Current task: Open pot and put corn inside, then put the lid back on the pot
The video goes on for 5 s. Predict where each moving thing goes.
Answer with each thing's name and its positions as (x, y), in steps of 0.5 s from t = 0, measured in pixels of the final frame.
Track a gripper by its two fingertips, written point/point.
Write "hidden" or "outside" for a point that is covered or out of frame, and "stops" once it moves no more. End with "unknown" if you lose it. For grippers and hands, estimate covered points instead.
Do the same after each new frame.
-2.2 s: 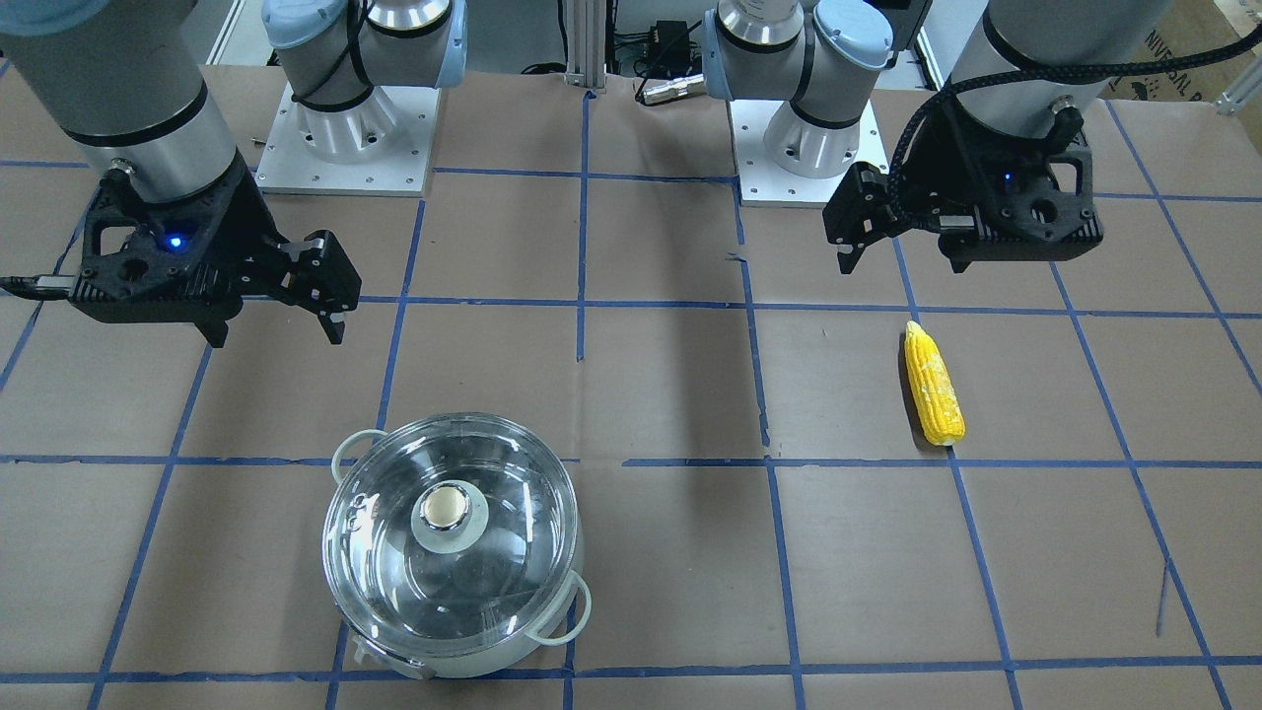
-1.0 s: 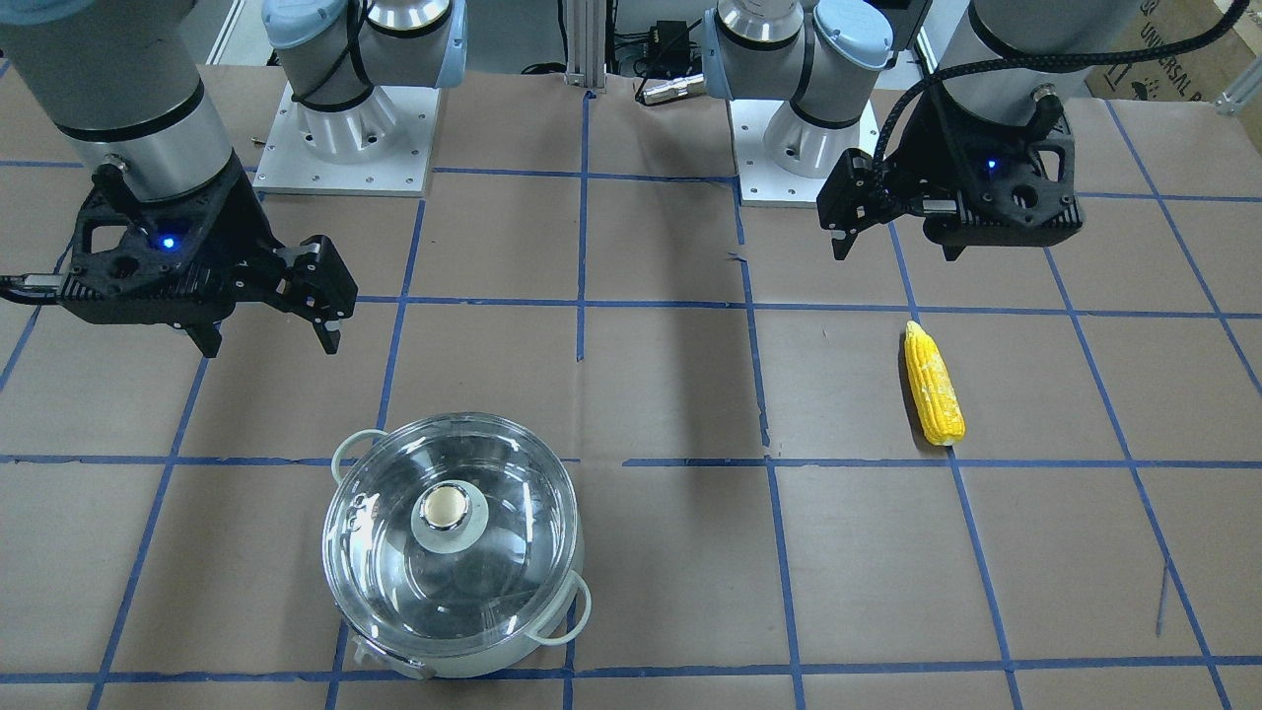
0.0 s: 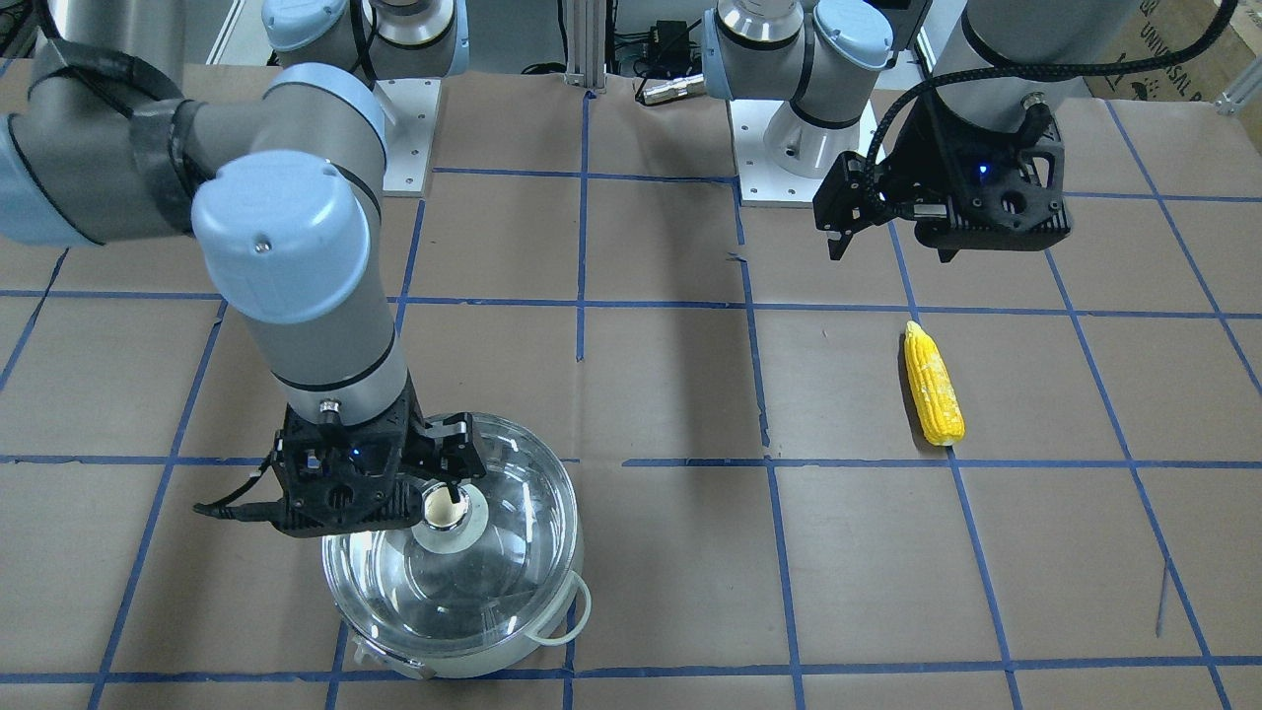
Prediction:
glass pot lid with knob: (450, 531) (450, 531) (450, 531) (447, 529) (444, 528) (432, 511) (400, 459) (323, 387) (243, 314) stops
robot's left gripper: (936, 255)/(837, 253) (937, 257)/(837, 254) (939, 258)/(840, 256) (939, 258)/(840, 256) (939, 258)/(840, 256) (947, 260)/(847, 257) (961, 305)/(869, 298) (976, 364)/(898, 355) (991, 390)/(922, 381) (969, 408)/(907, 399) (943, 407)/(906, 402)
robot's right gripper: (451, 493)/(350, 503) (480, 501)/(383, 513) (487, 499)/(391, 511) (486, 504)/(399, 516) (470, 511)/(416, 519) (455, 481)/(402, 488) (400, 403)/(342, 410) (304, 312)/(245, 317) (261, 281)/(201, 284) stops

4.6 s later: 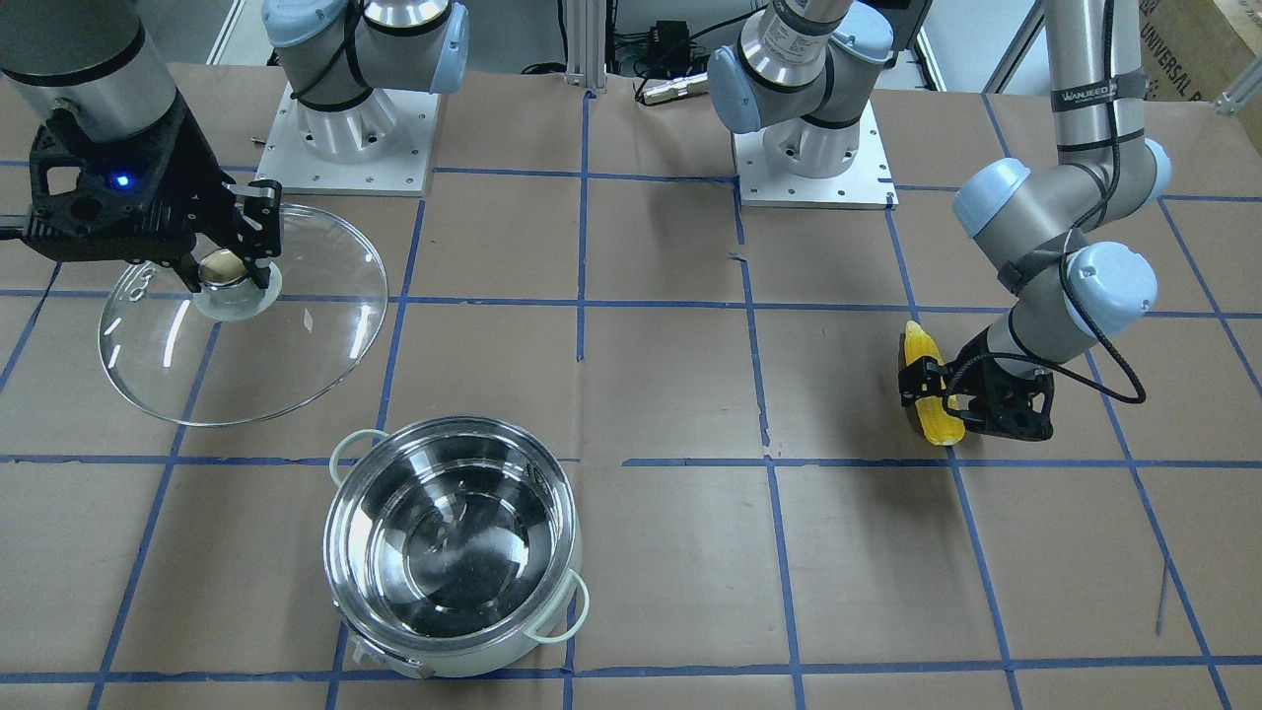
glass pot lid with knob: (245, 314) (246, 314) (245, 317) (235, 320) (197, 324) (182, 325) (175, 325) (177, 325) (208, 349) (318, 432) (398, 492)
yellow corn cob: (933, 385) (929, 383) (901, 377) (839, 381) (682, 418) (549, 486) (480, 528) (478, 543) stops
robot's left gripper: (968, 409)/(906, 400) (940, 407)/(909, 402) (917, 398)/(896, 396) (833, 401)/(809, 399) (687, 447)/(660, 446) (548, 512)/(519, 512) (501, 545)/(471, 546) (530, 541)/(445, 540) (618, 514)/(527, 507) (777, 424)/(685, 416) (909, 310)/(810, 307)
robot's right gripper: (262, 284)/(204, 287) (264, 284)/(206, 286) (263, 287)/(206, 290) (254, 295)/(197, 297) (206, 297)/(150, 298) (191, 298)/(135, 298) (187, 298)/(130, 298) (188, 298)/(131, 298) (217, 322)/(160, 322) (358, 403)/(301, 406) (439, 487)/(383, 495)

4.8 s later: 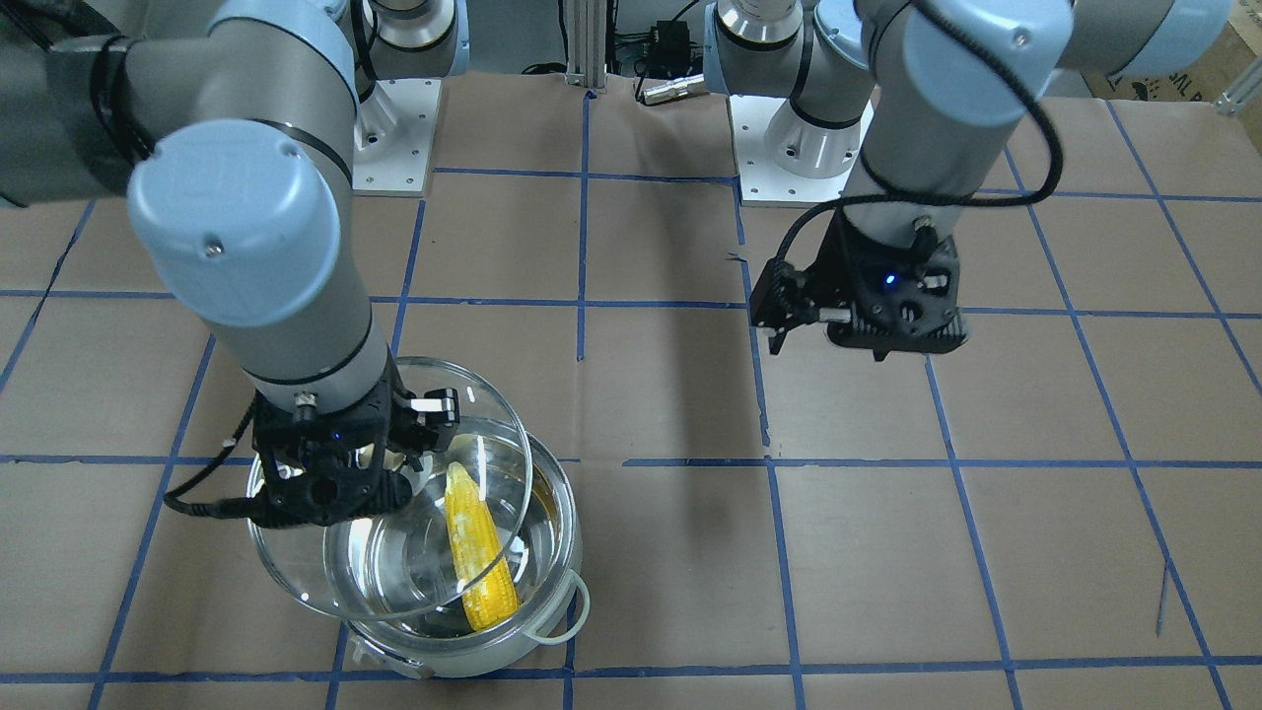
glass pot lid with knob: (390, 487) (413, 501) (435, 516) (442, 522) (444, 525) stops
robot's left gripper: (879, 345)/(783, 340) (938, 285)/(837, 281) (931, 279)/(832, 273) (932, 289)/(833, 284) (930, 289)/(831, 285) (930, 288)/(831, 283) (930, 286)/(831, 282) (929, 285)/(831, 281) (930, 284)/(832, 279) (939, 276)/(839, 272) (955, 273)/(853, 271)
robot's right gripper: (419, 467)/(362, 474) (458, 497)/(405, 507) (464, 501)/(412, 511) (466, 505)/(414, 514) (467, 508)/(416, 519) (471, 510)/(420, 520) (478, 517)/(417, 529) (468, 483)/(389, 497) (386, 353)/(300, 357) (327, 296)/(220, 295) (331, 289)/(228, 284)

